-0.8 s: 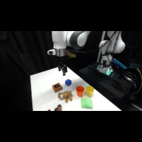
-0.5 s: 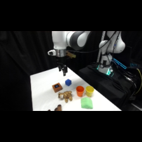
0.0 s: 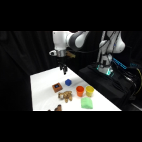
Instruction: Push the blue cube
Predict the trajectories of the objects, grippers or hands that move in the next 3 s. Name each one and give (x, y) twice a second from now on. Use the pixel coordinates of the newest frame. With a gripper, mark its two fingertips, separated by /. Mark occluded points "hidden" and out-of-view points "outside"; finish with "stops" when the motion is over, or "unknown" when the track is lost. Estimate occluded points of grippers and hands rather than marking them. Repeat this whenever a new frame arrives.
black robot gripper: (61, 70)/(65, 74) (63, 73)/(66, 76) (65, 76)/(67, 78) (67, 77)/(67, 78) (66, 75)/(66, 76) (65, 73)/(66, 73) (64, 71)/(65, 72)

